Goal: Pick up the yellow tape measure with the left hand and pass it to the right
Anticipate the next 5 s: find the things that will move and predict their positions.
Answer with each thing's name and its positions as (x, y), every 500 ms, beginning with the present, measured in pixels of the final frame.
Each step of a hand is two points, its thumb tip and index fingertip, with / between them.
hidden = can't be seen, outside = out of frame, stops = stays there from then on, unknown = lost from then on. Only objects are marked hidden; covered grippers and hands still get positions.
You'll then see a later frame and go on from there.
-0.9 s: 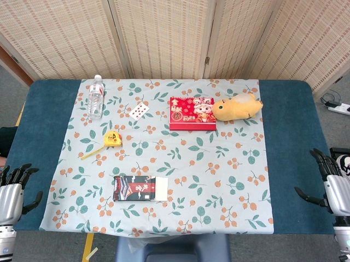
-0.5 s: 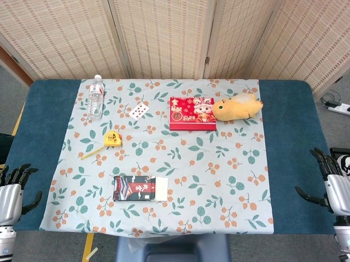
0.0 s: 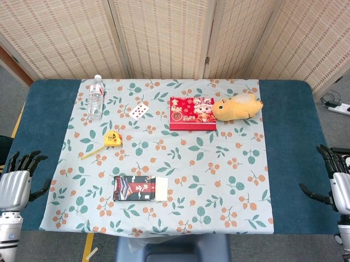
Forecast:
yellow tape measure: (113, 139) (113, 139) (113, 139) (113, 139) (113, 139) (113, 139) (116, 139) (128, 142) (147, 146) (162, 148) (167, 147)
left robot hand: (50, 180)/(48, 157) (80, 156)/(83, 132) (95, 152)/(98, 127) (104, 150)/(107, 126) (109, 147)/(112, 127) (112, 147)/(115, 128) (115, 147)/(117, 129) (128, 150)/(130, 132) (146, 155)/(148, 136) (162, 157)/(163, 138) (168, 156)/(169, 137)
right robot hand: (300, 184)/(317, 147) (299, 183)/(316, 145) (299, 184)/(316, 146) (300, 185)/(317, 148) (301, 185)/(319, 148) (302, 185)/(320, 149) (297, 185)/(313, 148) (268, 177)/(277, 139) (225, 171)/(227, 133) (202, 165)/(204, 127) (189, 161)/(191, 125)

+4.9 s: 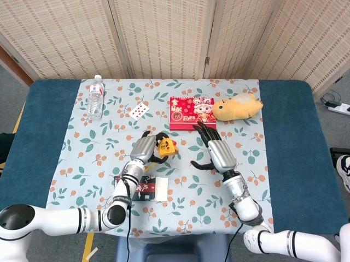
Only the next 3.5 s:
yellow tape measure: (167, 147) (168, 147) (169, 146) (167, 146) (165, 145) (165, 144) (163, 142) (151, 141)
left robot hand: (167, 157)/(168, 137) (169, 156)/(169, 136) (170, 156)/(170, 136) (168, 155)/(168, 136) (166, 154)/(166, 135) (166, 153)/(165, 134) (164, 151)/(163, 132) (152, 150)/(152, 131)
right robot hand: (191, 162)/(193, 126) (183, 158)/(185, 122) (177, 154)/(180, 120) (176, 151)/(178, 118) (178, 144)/(180, 119) (178, 141)/(179, 134) (180, 140)/(180, 138) (192, 135)/(192, 132)

